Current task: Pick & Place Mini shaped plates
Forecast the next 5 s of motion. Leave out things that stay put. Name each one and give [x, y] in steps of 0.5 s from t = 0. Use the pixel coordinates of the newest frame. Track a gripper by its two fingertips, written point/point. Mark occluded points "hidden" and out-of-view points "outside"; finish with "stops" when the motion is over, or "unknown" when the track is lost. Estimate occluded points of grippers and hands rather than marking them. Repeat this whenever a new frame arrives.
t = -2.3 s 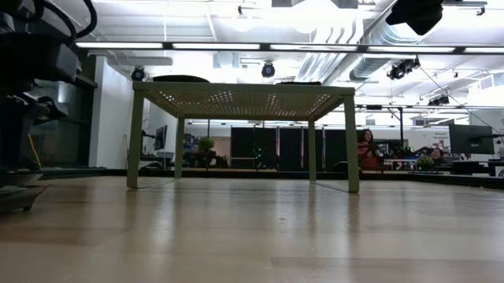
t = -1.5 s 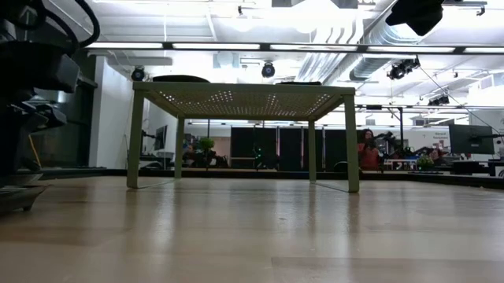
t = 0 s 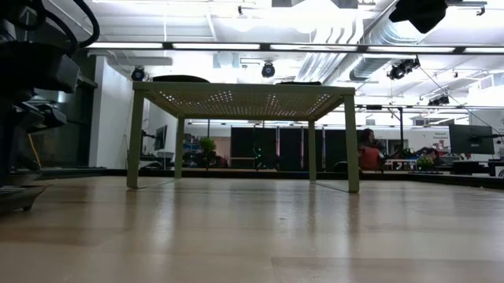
round black mini plate: [8, 180] [9, 175] [9, 171] [71, 108] [132, 46] [163, 31] [174, 48] [185, 65] [186, 77] [184, 80] [184, 80]
robot's left gripper: [6, 168]/[2, 168] [5, 169]/[5, 169] [23, 149]/[23, 149] [59, 91]/[59, 91] [135, 26]/[135, 26] [161, 28]/[161, 28] [177, 51]/[177, 51] [177, 63]/[177, 63] [176, 63]/[177, 62] [173, 53]/[175, 52] [138, 45]/[136, 42]
robot's right gripper: [395, 10]/[389, 20] outside/[399, 7] outside/[399, 7] outside/[399, 7] outside/[398, 8] outside/[396, 9] outside/[396, 9] [403, 3]/[397, 12] [404, 4]/[398, 13] [403, 5]/[397, 14] [402, 14]/[396, 22]

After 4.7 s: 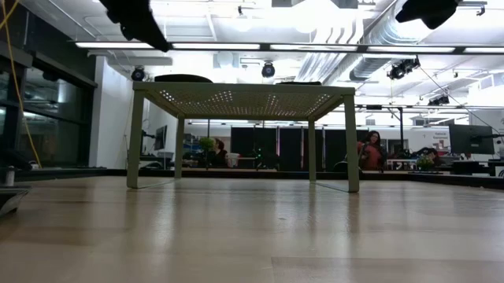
square black mini plate: [3, 200] [3, 200] [3, 200] [3, 200] [3, 200] [3, 200] [3, 200] [7, 201] [14, 202] stops
robot's left gripper: [169, 50]/[169, 47] [107, 40]/[104, 35] [35, 77]/[26, 72] outside outside outside outside outside outside outside outside

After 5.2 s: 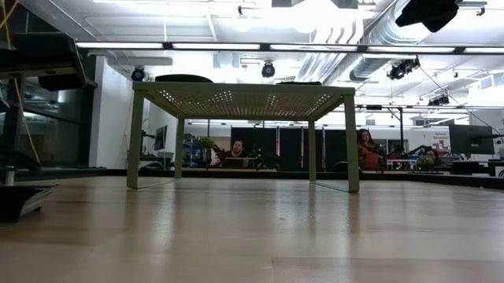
square black mini plate: [16, 202] [16, 202] [18, 202] [20, 202] [64, 143] [117, 69] [172, 34] [222, 36] [252, 22] [244, 50] [245, 66]
robot's left gripper: outside outside outside outside outside [90, 16]/[90, 16] [152, 5]/[152, 5] [214, 47]/[214, 47] [234, 15]/[234, 15] [229, 51]/[229, 51] [232, 65]/[232, 65]

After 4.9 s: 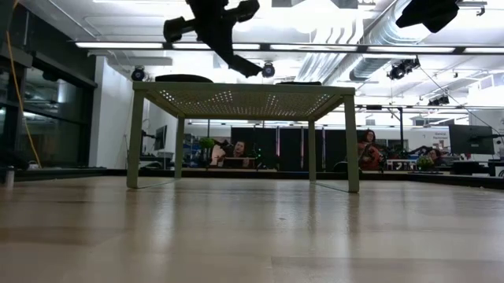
square black mini plate: [245, 66] [247, 67] [248, 74] [247, 80] [244, 84] [243, 87] stops
robot's left gripper: [230, 65]/[230, 65] [231, 68]/[231, 68] [233, 78]/[233, 78] [236, 77]/[236, 77] [237, 82]/[237, 82] [237, 90]/[237, 90] [237, 91]/[233, 92] [235, 89]/[227, 92] [231, 84]/[223, 87] [224, 74]/[216, 76] [206, 36]/[198, 36]
robot's right gripper: [402, 16]/[397, 24] [402, 16]/[397, 24] [402, 16]/[397, 24] [402, 16]/[397, 24] [402, 16]/[397, 24] [402, 16]/[397, 24] [402, 16]/[397, 25] [402, 16]/[397, 24] [402, 16]/[397, 24] [399, 17]/[394, 25] [416, 21]/[413, 25]

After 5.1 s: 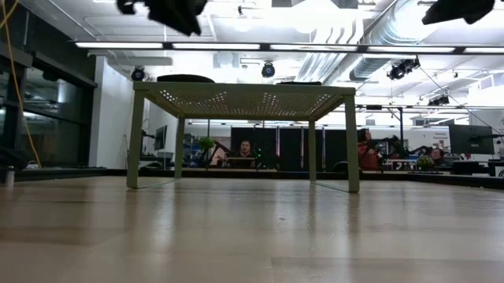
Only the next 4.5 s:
robot's left gripper: [198, 37]/[190, 38] [156, 43]/[148, 45] [152, 35]/[144, 38] [143, 16]/[134, 19] [124, 39]/[115, 42] [123, 51]/[116, 54] [132, 71]/[127, 74] [129, 73]/[123, 76] stops
robot's right gripper: [422, 17]/[419, 22] [425, 21]/[423, 27] outside/[428, 2] outside/[423, 1] [430, 6]/[421, 15] [411, 39]/[403, 47] [399, 68]/[393, 73] [396, 72]/[390, 77] stops

